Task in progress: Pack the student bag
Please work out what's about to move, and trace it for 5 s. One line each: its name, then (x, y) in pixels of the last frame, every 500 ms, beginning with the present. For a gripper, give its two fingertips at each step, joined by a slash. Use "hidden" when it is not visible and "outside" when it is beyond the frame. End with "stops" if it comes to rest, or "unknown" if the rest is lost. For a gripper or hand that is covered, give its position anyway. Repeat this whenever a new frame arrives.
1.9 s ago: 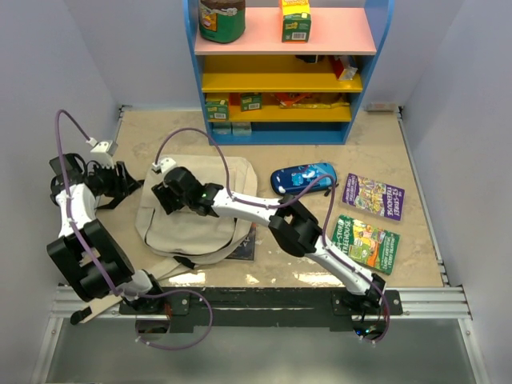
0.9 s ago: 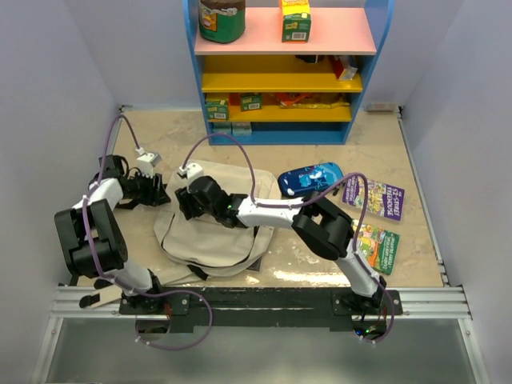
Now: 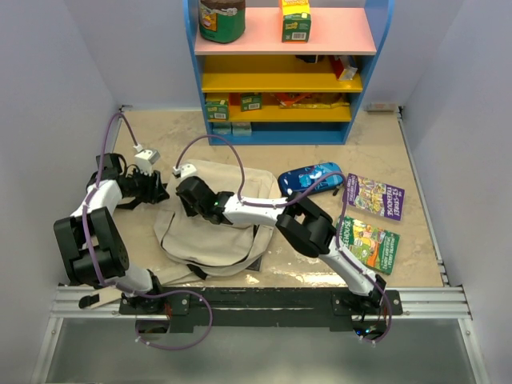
robot's left gripper: (161, 193)/(169, 196) (162, 193)/(170, 196) (163, 194)/(170, 197) (163, 194)/(170, 197) (163, 194)/(170, 198) (183, 197)/(188, 205) (191, 204)/(193, 215) (195, 202)/(197, 213) (191, 202)/(192, 205) (184, 193)/(192, 213) (188, 203)/(189, 206)
robot's right gripper: (186, 204)/(189, 202) (183, 204)/(189, 201) (185, 200)/(191, 197) (186, 198)/(189, 197) (192, 197)/(192, 197) (191, 187)/(191, 187) (197, 190)/(197, 190) (198, 190)/(198, 190) (203, 192)/(203, 192) stops

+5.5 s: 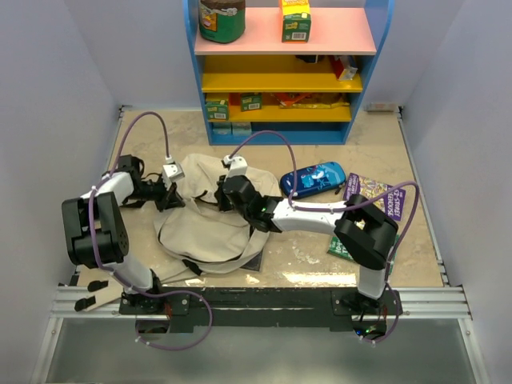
robot's left gripper: (184, 203)/(184, 203) (180, 200)/(180, 200) (181, 199)/(181, 199) (181, 200)/(181, 200) (181, 200)/(181, 201) (183, 201)/(183, 201) (184, 201)/(184, 202) (188, 202)/(188, 202) (186, 187)/(191, 211) (195, 185)/(193, 204) (195, 195)/(194, 204)
robot's right gripper: (217, 193)/(217, 193) (204, 189)/(218, 186) (186, 190)/(200, 188) (188, 187)/(199, 187) (191, 186)/(193, 186) (198, 186)/(198, 186) (204, 192)/(204, 192) (216, 196)/(216, 196) (215, 191)/(215, 191) (213, 192)/(213, 192) (211, 194)/(211, 194)

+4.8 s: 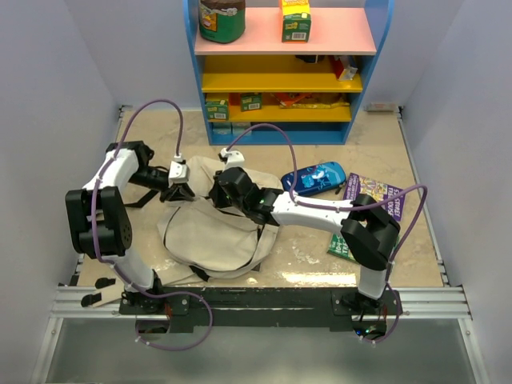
robot's left gripper: (195, 195)/(194, 199) (195, 198)/(194, 205) (196, 197)/(193, 214) (196, 196)/(195, 203) (196, 197)/(196, 201) (195, 200)/(195, 200) (184, 199)/(184, 200) (184, 200)/(184, 200) (184, 198)/(184, 198) (207, 192)/(206, 210) (228, 204)/(227, 210)
robot's right gripper: (212, 192)/(212, 192) (211, 194)/(211, 194) (210, 195)/(210, 195) (210, 195)/(210, 195) (210, 195)/(210, 195) (211, 195)/(211, 195) (226, 206)/(226, 206) (256, 205)/(256, 205) (264, 203)/(264, 203) (247, 198)/(247, 198) (246, 196)/(246, 196)

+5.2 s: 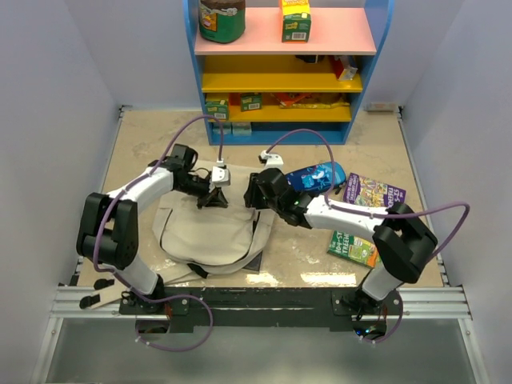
beige backpack: (213, 218) (206, 209) (204, 208) (205, 209) (205, 211) stops
robot's left gripper: (228, 205)/(228, 205) (216, 177)/(216, 177) (214, 180)/(214, 180) (214, 176)/(214, 176) (215, 189)/(215, 189) stops
robot's right gripper: (246, 195)/(254, 194) (256, 201)/(270, 201) (253, 207)/(258, 206) (252, 232)/(252, 232) (260, 216)/(273, 215) (254, 214)/(263, 213) (245, 215)/(254, 213) (240, 213)/(246, 212) (238, 212)/(244, 211) (241, 211)/(241, 211) (245, 210)/(245, 210)

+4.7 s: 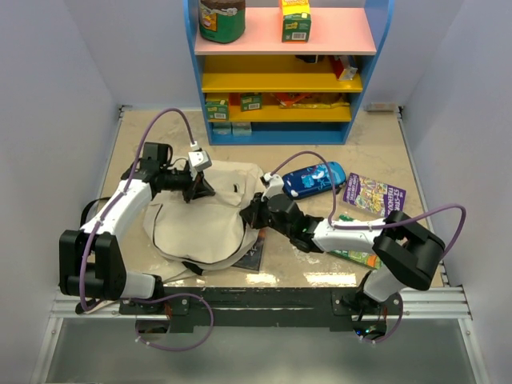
beige backpack: (204, 214) (205, 213) (208, 209) (207, 206) (207, 205) (205, 206) (204, 206) (204, 206) (199, 201) (191, 193) (188, 192)
robot's left gripper: (215, 192)/(215, 192) (215, 188)/(215, 188) (217, 182)/(217, 182) (218, 184)/(218, 184) (212, 177)/(213, 178) (219, 146)/(231, 171) (254, 176)/(256, 198) (252, 189)/(257, 210) (259, 201)/(259, 202) (242, 174)/(242, 174) (236, 167)/(236, 167)
robot's right gripper: (241, 211)/(241, 211) (242, 215)/(242, 215) (231, 233)/(231, 233) (213, 238)/(213, 238) (247, 209)/(247, 209) (258, 206)/(258, 206) (261, 211)/(261, 211) (260, 211)/(260, 211) (257, 213)/(257, 213) (239, 221)/(239, 221) (231, 221)/(238, 219)

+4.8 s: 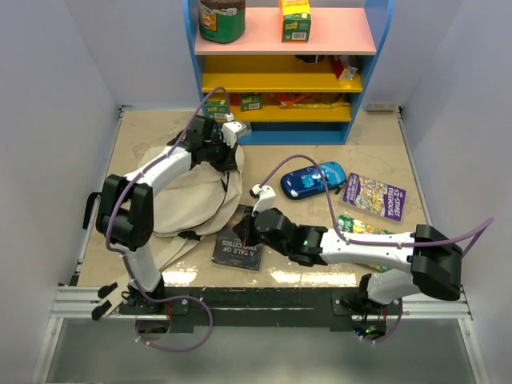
beige backpack: (188, 191) (189, 192) (190, 194) (190, 194) (191, 195) (193, 197) (194, 199) (195, 203) (195, 209) (192, 215) (188, 215)
robot's left gripper: (236, 166)/(236, 166) (236, 169)/(236, 169) (236, 173)/(236, 173) (236, 174)/(236, 174) (237, 174)/(237, 174) (239, 176)/(239, 176) (242, 175)/(242, 175) (242, 177)/(242, 178) (239, 181)/(239, 181) (221, 166)/(221, 166) (197, 158)/(213, 168)
robot's right gripper: (235, 227)/(235, 227) (221, 204)/(240, 197) (214, 198)/(231, 188) (219, 195)/(226, 191) (222, 194)/(222, 194) (222, 201)/(222, 201) (225, 208)/(225, 208) (221, 229)/(221, 229) (221, 238)/(221, 238) (252, 201)/(252, 201) (244, 197)/(244, 197)

